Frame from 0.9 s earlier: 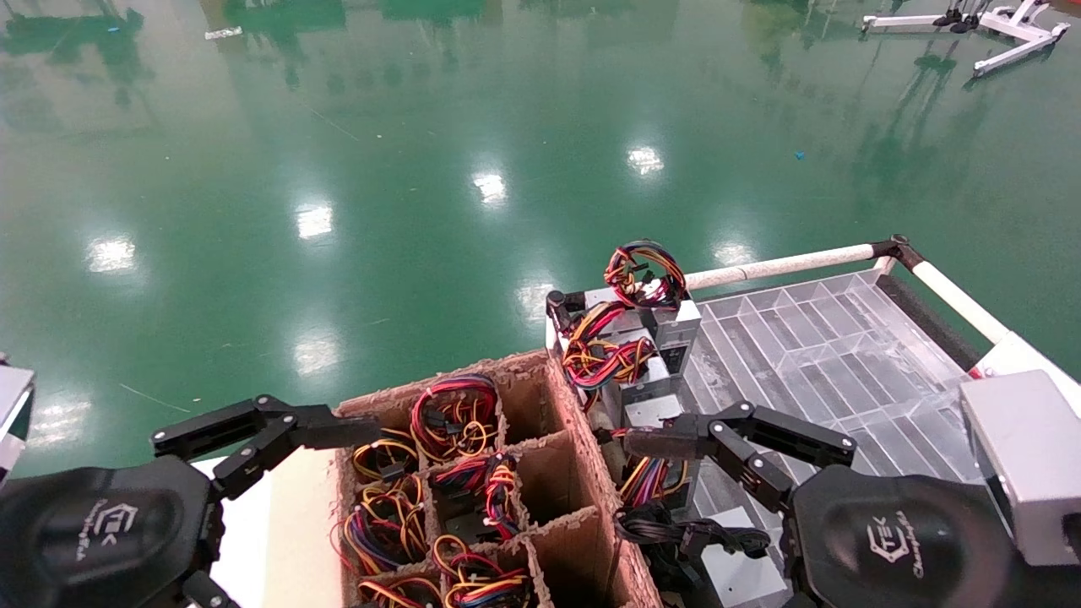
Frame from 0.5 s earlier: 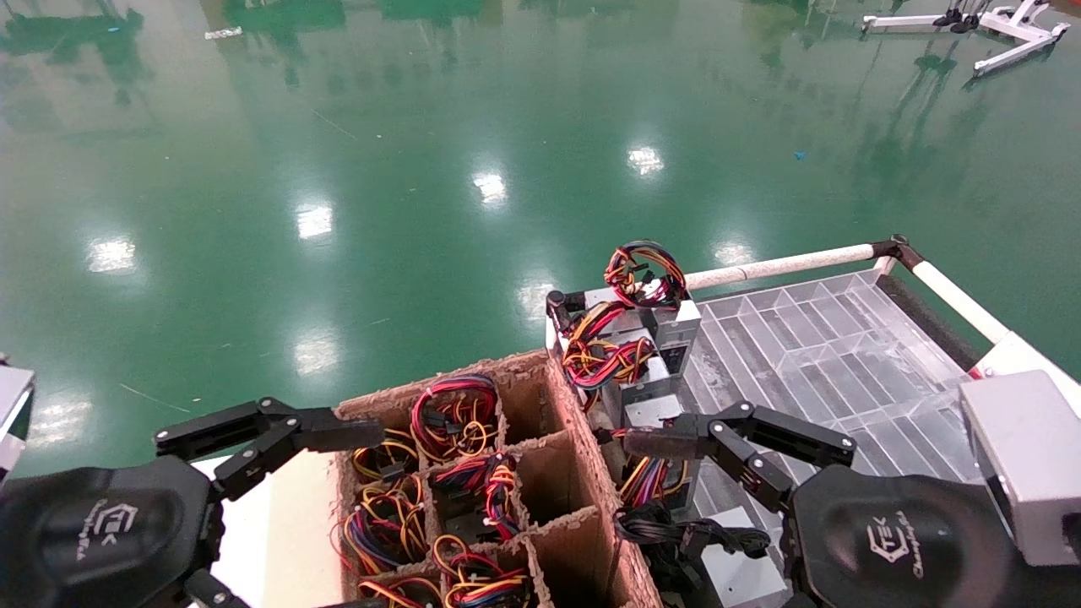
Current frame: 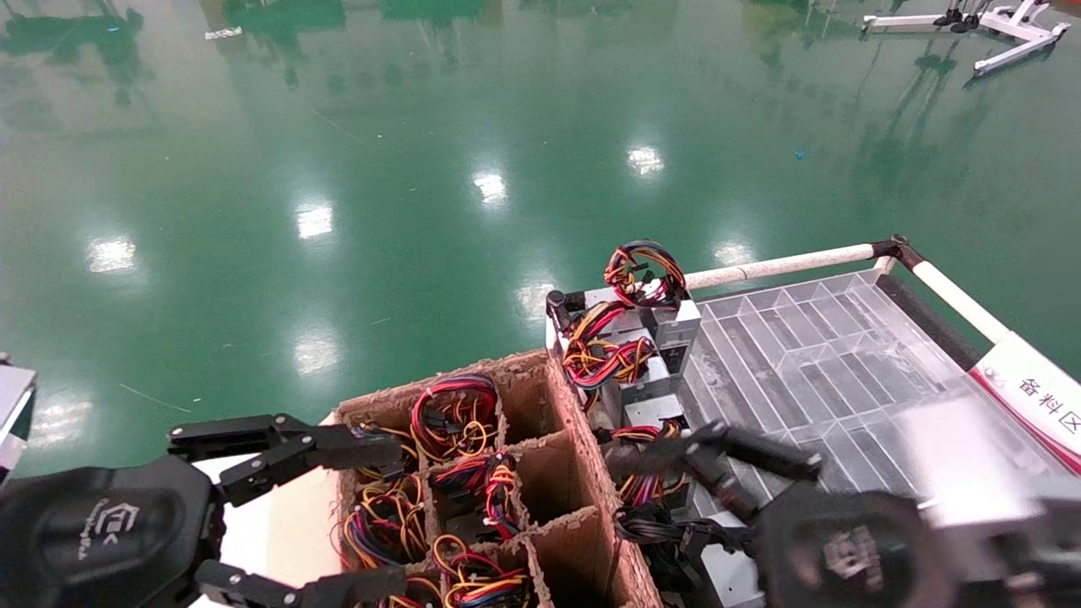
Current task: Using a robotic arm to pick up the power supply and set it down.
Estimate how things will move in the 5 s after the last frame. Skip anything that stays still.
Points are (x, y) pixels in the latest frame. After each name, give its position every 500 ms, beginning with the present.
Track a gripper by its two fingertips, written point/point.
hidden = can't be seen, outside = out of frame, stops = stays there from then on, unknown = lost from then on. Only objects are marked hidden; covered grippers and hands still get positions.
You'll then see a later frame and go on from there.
grey power supply with coloured wires: (488, 591) (488, 591) (488, 591) (488, 591) (486, 593) (484, 594) (523, 517) (589, 388) (656, 259) (700, 250) (714, 317)
robot's left gripper: (391, 582)/(391, 439) (408, 535)/(407, 470) (412, 508)/(411, 493) (412, 505)/(411, 496) (411, 511)/(411, 490) (407, 541)/(405, 465) (389, 587)/(389, 436) (377, 606)/(379, 426) stops
robot's right gripper: outside/(616, 498) outside/(550, 550) outside/(507, 573) outside/(497, 597) outside outside (496, 594)/(495, 588) (552, 399)/(552, 393) (657, 154)/(659, 148) (747, 140)/(748, 134) (731, 224)/(732, 220)

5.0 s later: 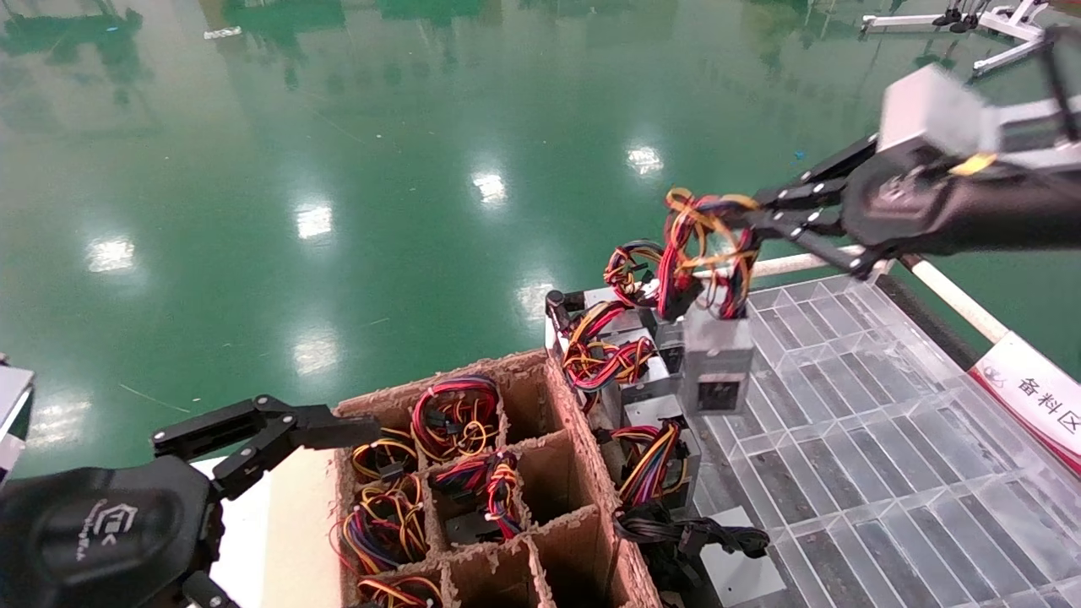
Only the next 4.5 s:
grey power supply with coloured wires: (714, 317) (697, 329) (696, 315) (682, 329) (713, 341) (720, 343) (703, 348) (694, 352) stops
robot's right gripper: (731, 224)/(732, 220) (706, 239)/(707, 235) (700, 237)/(701, 233) (690, 270)/(691, 267) (731, 276)/(732, 273) (758, 270)/(759, 267) (718, 289)/(719, 286) (706, 298)/(707, 292) (709, 288)/(715, 266) (692, 299)/(709, 251)

